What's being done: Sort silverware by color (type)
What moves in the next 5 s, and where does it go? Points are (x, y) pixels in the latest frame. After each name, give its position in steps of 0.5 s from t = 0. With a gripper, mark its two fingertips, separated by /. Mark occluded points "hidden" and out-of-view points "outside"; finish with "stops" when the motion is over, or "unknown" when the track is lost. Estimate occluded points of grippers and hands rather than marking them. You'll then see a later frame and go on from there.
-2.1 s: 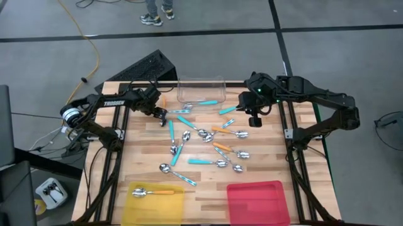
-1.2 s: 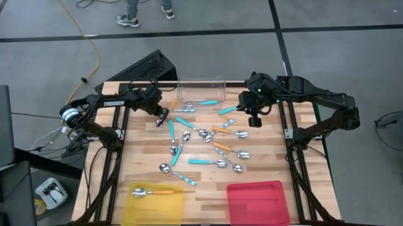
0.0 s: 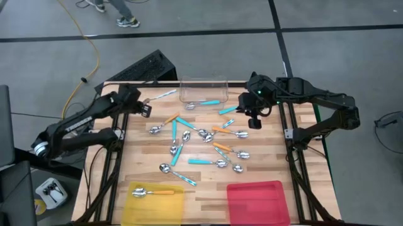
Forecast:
spoon with blue-and-white patterned handle: (159, 97) (158, 82) (161, 85) (190, 115) (208, 131) (216, 136) (219, 134) (220, 132) (221, 131) (230, 134) (245, 160)
robot's left gripper: (143, 105)/(143, 105) (144, 95)/(144, 95) (149, 97)/(149, 97) (176, 117)/(176, 117) (192, 130)/(192, 130) (201, 137)/(201, 137) (203, 133)/(203, 133) (203, 133)/(203, 133) (203, 133)/(203, 134) (202, 136)/(203, 142) (197, 135)/(198, 142)
robot's right gripper: (236, 113)/(236, 110) (224, 113)/(223, 110) (227, 111)/(226, 109) (237, 122)/(236, 120) (225, 142)/(223, 133) (218, 142)/(217, 127) (219, 143)/(218, 129) (219, 139)/(218, 129) (218, 132)/(218, 129) (228, 132)/(227, 130) (242, 161)/(242, 159)

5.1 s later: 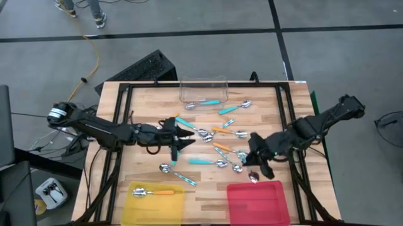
spoon with blue-and-white patterned handle: (247, 166) (255, 193) (254, 201) stops
robot's left gripper: (194, 134)/(195, 140) (182, 126)/(183, 132) (182, 127)/(183, 133) (181, 124)/(183, 130) stops
robot's right gripper: (243, 166)/(243, 165) (248, 195)/(248, 194) (248, 203)/(247, 202) (249, 201)/(248, 199) (247, 200)/(246, 198) (248, 202)/(245, 197) (248, 202)/(245, 196) (240, 198)/(238, 192) (235, 193)/(232, 189) (222, 173)/(219, 168) (218, 157)/(216, 152)

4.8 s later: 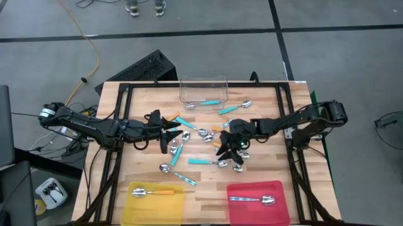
spoon with orange handle: (230, 132) (230, 132) (230, 132) (230, 132) (230, 132) (230, 132) (230, 132) (230, 132) (225, 127) (211, 126) (197, 127)
robot's left gripper: (181, 124)/(183, 130) (181, 124)/(183, 130) (182, 121)/(183, 127) stops
robot's right gripper: (218, 160)/(216, 155) (220, 146)/(220, 141) (229, 140)/(229, 134) (232, 135)/(234, 126) (230, 135)/(231, 126) (229, 136)/(230, 127) (231, 137)/(232, 130) (231, 134)/(232, 132) (227, 129)/(227, 127) (207, 126)/(207, 124) (194, 129)/(195, 127)

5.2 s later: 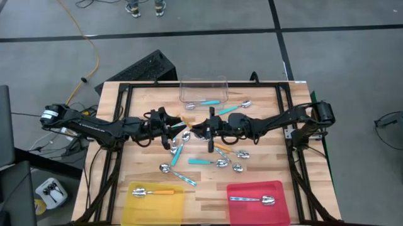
spoon with orange handle: (192, 128) (191, 129) (191, 129) (191, 128) (189, 127) (186, 129) (184, 135) (181, 141) (181, 141) (181, 141) (181, 145)
robot's left gripper: (185, 120)/(186, 126) (187, 120)/(189, 126) (188, 122)/(188, 123) (188, 122)/(188, 123) (187, 121)/(188, 121) (188, 125)/(188, 125) (182, 133)/(182, 133) (178, 138)/(178, 138) stops
robot's right gripper: (190, 129)/(190, 128) (190, 131)/(190, 129) (190, 131)/(190, 129) (190, 131)/(190, 129) (191, 135)/(192, 127) (192, 141)/(192, 132) (192, 152)/(191, 142) (190, 150)/(188, 140) (186, 150)/(184, 140) (184, 146)/(183, 142) (184, 144)/(184, 144)

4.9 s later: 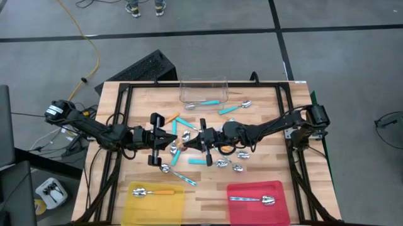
spoon with orange handle: (181, 144) (181, 145) (167, 168) (152, 198) (152, 194) (156, 196) (156, 198) (163, 205) (162, 211) stops
robot's left gripper: (177, 137)/(177, 137) (169, 118)/(170, 120) (144, 102)/(146, 106) (132, 92)/(134, 95) (135, 96)/(138, 98) (135, 94)/(137, 96) (135, 94)/(137, 97) (136, 95)/(138, 98) (136, 96)/(139, 98) (139, 100)/(142, 102) (152, 109)/(155, 111)
robot's right gripper: (184, 144)/(184, 144) (185, 145)/(185, 145) (173, 166)/(172, 166) (163, 193)/(163, 192) (164, 190)/(164, 190) (167, 192)/(167, 191) (167, 192)/(167, 192) (167, 192)/(166, 191) (166, 193)/(164, 189) (183, 150)/(181, 145) (221, 106)/(221, 100)

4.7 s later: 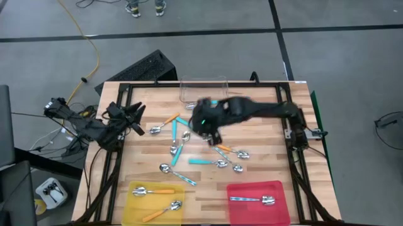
spoon with orange handle: (164, 124) (164, 124) (164, 124) (164, 124) (164, 124) (163, 123) (164, 118) (168, 123) (173, 137) (178, 151) (180, 157)
robot's left gripper: (143, 103)/(146, 106) (159, 112)/(162, 115) (162, 112)/(166, 118) (161, 117)/(166, 124) (161, 121)/(165, 126) (163, 124)/(164, 125) (163, 117)/(164, 118) (171, 119)/(171, 119) (181, 137)/(181, 138) (183, 156)/(183, 157) (183, 156)/(183, 157)
robot's right gripper: (201, 126)/(200, 121) (229, 102)/(229, 96) (236, 101)/(236, 95) (236, 104)/(237, 98) (237, 108)/(238, 103) (237, 110)/(237, 105) (228, 115)/(228, 110) (217, 133)/(216, 127) (202, 149)/(200, 142) (193, 158)/(189, 143) (193, 164)/(187, 149)

